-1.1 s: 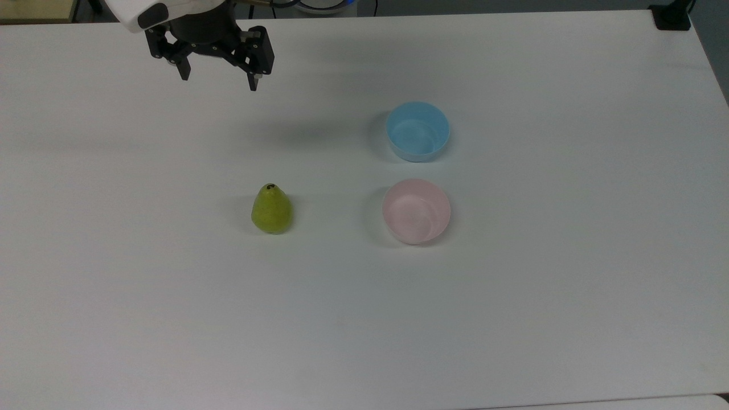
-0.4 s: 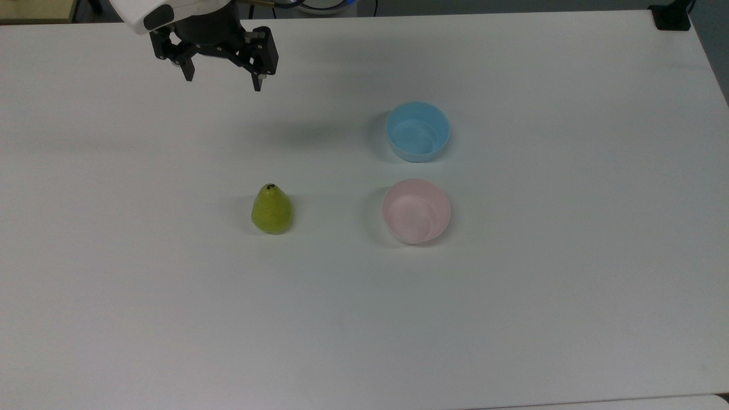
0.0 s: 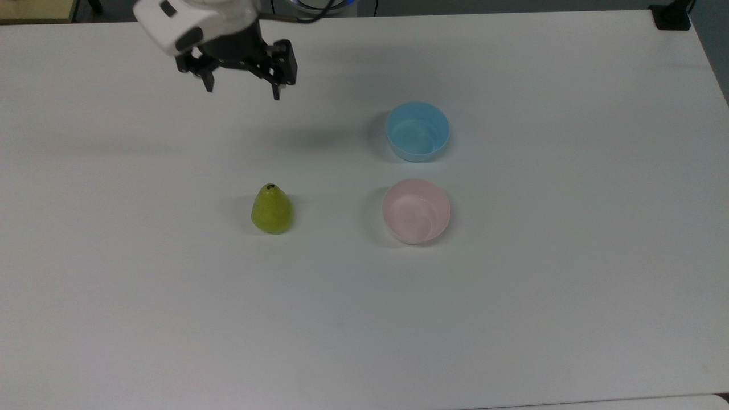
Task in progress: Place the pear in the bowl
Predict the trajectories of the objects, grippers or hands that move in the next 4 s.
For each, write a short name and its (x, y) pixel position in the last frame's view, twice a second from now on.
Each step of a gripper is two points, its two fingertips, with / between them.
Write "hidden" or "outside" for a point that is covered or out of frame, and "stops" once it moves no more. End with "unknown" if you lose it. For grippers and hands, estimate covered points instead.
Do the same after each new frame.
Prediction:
green pear: (272, 210) (272, 210) (271, 209) (260, 204) (285, 186) (360, 186) (418, 204) (421, 216) (421, 216)
gripper: (215, 88)/(274, 95) (234, 164)/(289, 169) (247, 207)/(298, 210) (247, 211)/(283, 213) (255, 188)/(294, 190) (368, 179)/(407, 181) (402, 206)/(438, 208) (397, 207)/(449, 210) (328, 149)/(385, 157)

